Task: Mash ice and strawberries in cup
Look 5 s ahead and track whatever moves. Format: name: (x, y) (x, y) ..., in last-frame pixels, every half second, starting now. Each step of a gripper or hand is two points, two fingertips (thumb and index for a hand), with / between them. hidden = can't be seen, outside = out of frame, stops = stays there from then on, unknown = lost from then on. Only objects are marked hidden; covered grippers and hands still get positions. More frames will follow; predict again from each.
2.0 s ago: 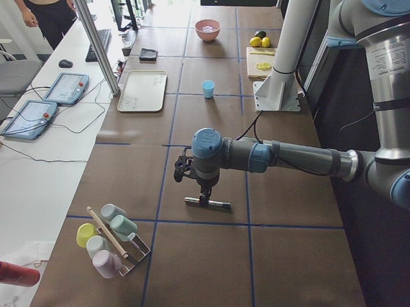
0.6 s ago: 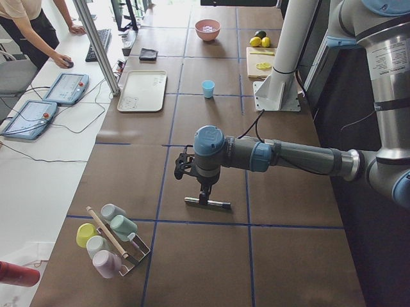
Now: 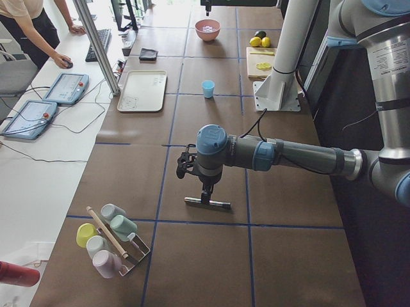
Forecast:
ice cube: (210, 29) (210, 29) (210, 29) (210, 29) (210, 29) (210, 29) (210, 28) (211, 27) (210, 34) (209, 45) (208, 56)
hand on the right: (76, 33)/(84, 33) (76, 33)/(84, 33) (78, 32)/(86, 33) (84, 32)/(91, 32) (90, 31)/(96, 32) (95, 30)/(100, 32) (96, 32)/(102, 33) stops
robot's right gripper: (208, 18)/(210, 14) (205, 30)/(208, 26) (207, 31)/(210, 28) (209, 31)/(212, 27) (211, 33)/(214, 29) (212, 34)/(214, 31) (211, 33)/(213, 31) (211, 30)/(212, 29) (210, 28)/(211, 28) (208, 41)/(209, 41) (207, 60)/(208, 60)

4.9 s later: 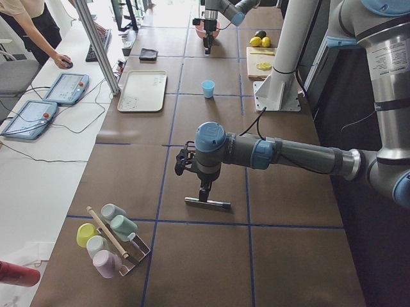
ice cube: (208, 53) (208, 67) (208, 80) hidden hidden hidden hidden hidden hidden hidden hidden
hand on the left: (70, 59)/(69, 65) (70, 59)/(69, 65) (70, 59)/(69, 65) (70, 59)/(69, 65) (70, 59)/(69, 65) (70, 59)/(69, 65) (70, 59)/(69, 65) (70, 59)/(68, 64) (69, 58)/(68, 63) (58, 45)/(56, 49) (49, 33)/(46, 37)
hand on the right: (98, 33)/(104, 34) (98, 33)/(104, 34) (98, 33)/(104, 35) (97, 33)/(101, 35) (92, 35)/(97, 37) (86, 38)/(93, 39) (81, 40)/(88, 41) (71, 38)/(79, 39) (60, 34)/(68, 37) (55, 28)/(61, 33) (51, 24)/(56, 29)
robot's right gripper: (207, 55)/(209, 55) (206, 77)/(207, 76) (208, 82)/(210, 81) (205, 80)/(210, 77) (199, 52)/(204, 49) (203, 31)/(204, 27) (206, 25)/(205, 20) (208, 28)/(207, 23) (210, 30)/(209, 25) (210, 32)/(210, 27) (210, 32)/(210, 30)

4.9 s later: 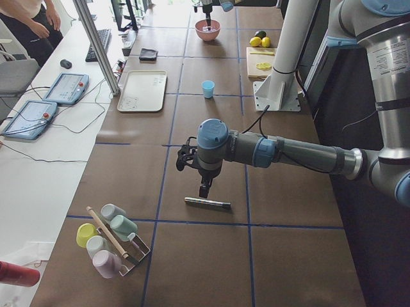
ice cube: (209, 29) (210, 34) (211, 40) (212, 45) (211, 59) (210, 73) (209, 81) hidden hidden hidden hidden
robot's right gripper: (210, 32)/(210, 29) (210, 29)/(209, 28) (212, 26)/(212, 25) (213, 45)/(214, 44) (213, 72)/(215, 71) (210, 82)/(211, 80) (209, 84)/(212, 81) (205, 71)/(209, 66) (204, 47)/(206, 43) (202, 36)/(202, 31) (200, 29)/(200, 24)

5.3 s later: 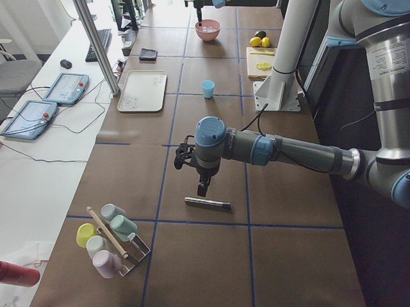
ice cube: (205, 29) (205, 29) (205, 29) (205, 29) (205, 29) (205, 29) (206, 29) (206, 45) (206, 63) (206, 81) hidden
robot's right gripper: (201, 28)/(200, 23) (203, 28)/(202, 23) (204, 30)/(204, 25) (205, 33)/(204, 28) (205, 33)/(205, 31) (206, 28)/(205, 27) (207, 30)/(207, 29) (210, 52)/(211, 51) (207, 75)/(209, 74) (206, 84)/(207, 82) (205, 84)/(209, 80)

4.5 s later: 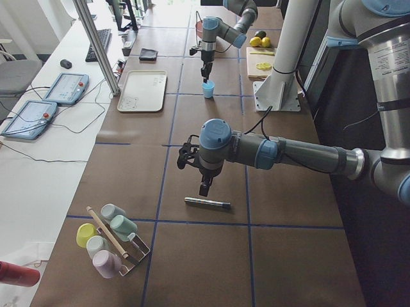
red strawberry: hidden hidden hidden (207, 164) (207, 164) (207, 164) (206, 158) (204, 152) (203, 146) hidden hidden
robot's left gripper: (205, 192)/(211, 171) (205, 192)/(211, 171) (204, 178)/(209, 159) (201, 165)/(203, 150) (202, 168)/(203, 153) (205, 170)/(206, 155) (206, 170)/(207, 156) (206, 168)/(206, 159) (203, 153)/(203, 148) (202, 106)/(201, 101) (211, 84)/(211, 80)
robot's right gripper: (205, 84)/(207, 82) (205, 84)/(208, 80) (203, 65)/(208, 61) (200, 43)/(204, 39) (202, 35)/(206, 32) stops

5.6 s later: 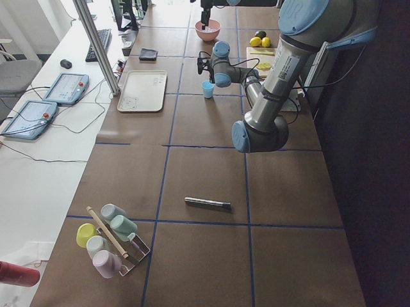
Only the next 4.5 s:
robot's left gripper: (211, 82)/(210, 77) (209, 82)/(209, 77) (205, 85)/(205, 72) (186, 104)/(188, 91) (184, 154)/(188, 140) (189, 183)/(193, 169) (197, 202)/(199, 187) (199, 206)/(200, 190) (199, 207)/(200, 191) (199, 206)/(201, 195)

